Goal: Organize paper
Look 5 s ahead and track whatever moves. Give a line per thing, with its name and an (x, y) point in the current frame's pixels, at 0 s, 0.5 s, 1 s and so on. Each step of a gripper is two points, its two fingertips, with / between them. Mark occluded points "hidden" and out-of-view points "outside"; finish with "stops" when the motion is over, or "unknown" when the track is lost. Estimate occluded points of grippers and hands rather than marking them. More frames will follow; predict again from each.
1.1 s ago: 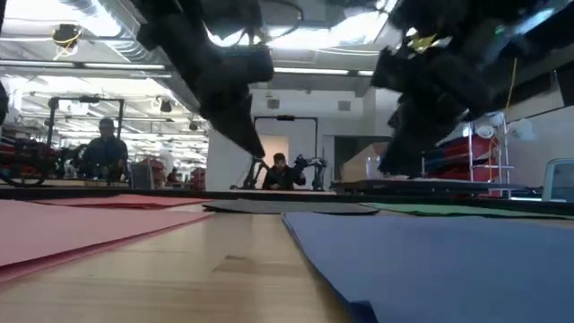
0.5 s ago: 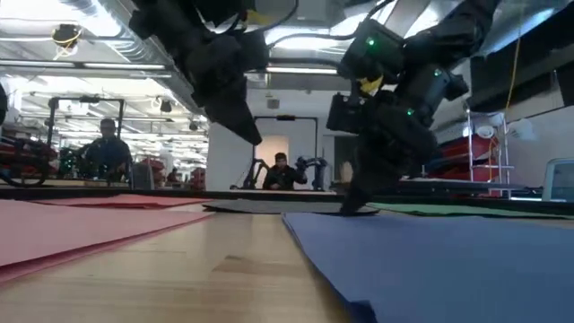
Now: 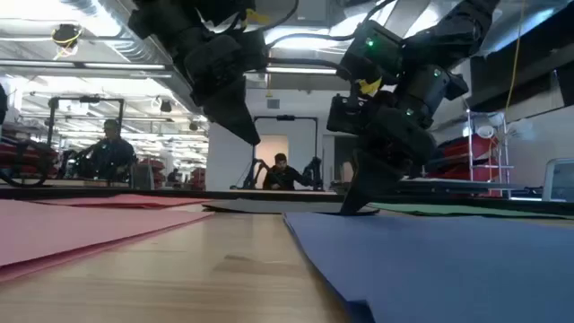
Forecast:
left gripper: (259, 144)/(255, 145) (258, 144)/(254, 145) (258, 144)/(253, 145) (257, 144)/(253, 145) (257, 144)/(253, 145) (258, 142)/(253, 144) (264, 120)/(259, 123) (265, 54)/(261, 57) (210, 54)/(207, 59) (164, 48)/(163, 53) (164, 66)/(162, 71)
right gripper: (340, 214)/(345, 214) (338, 214)/(343, 214) (338, 214)/(343, 214) (337, 214)/(343, 214) (338, 213)/(343, 214) (340, 204)/(345, 206) (344, 165)/(348, 167) (382, 113)/(386, 116) (424, 92)/(427, 96) (453, 58)/(455, 63) (464, 48)/(466, 53)

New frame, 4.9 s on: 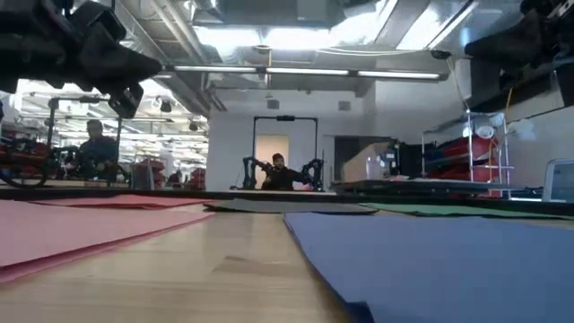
left gripper: (162, 66)/(161, 70) (171, 68)/(170, 73) (176, 83)/(173, 86) (151, 67)/(149, 72) (155, 70)/(153, 74) (158, 77)/(156, 82) stops
right gripper: (464, 48)/(465, 53) (464, 50)/(466, 56) (469, 61)/(471, 67) (472, 67)/(474, 72) (459, 80)/(461, 86) (452, 100)/(454, 106) stops

